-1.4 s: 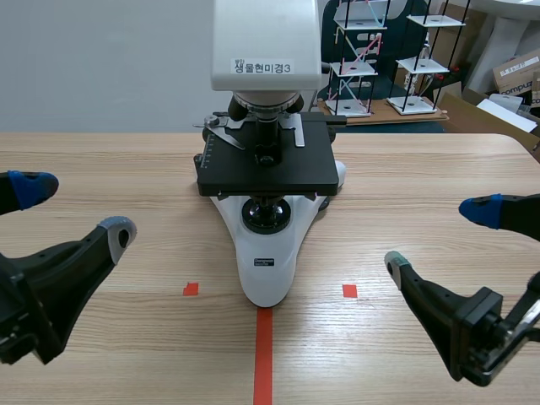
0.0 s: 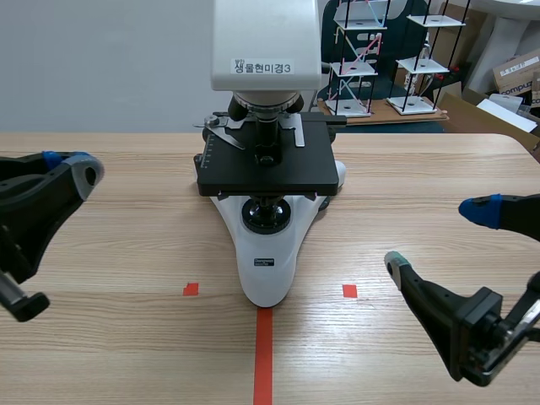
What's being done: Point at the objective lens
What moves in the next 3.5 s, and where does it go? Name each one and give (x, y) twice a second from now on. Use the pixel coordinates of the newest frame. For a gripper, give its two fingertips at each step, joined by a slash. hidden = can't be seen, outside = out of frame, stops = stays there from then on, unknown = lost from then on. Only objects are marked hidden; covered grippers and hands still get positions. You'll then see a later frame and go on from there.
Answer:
robot's left gripper: (97, 165)/(97, 165) (174, 156)/(174, 156) (199, 155)/(199, 155) (228, 145)/(228, 145) stops

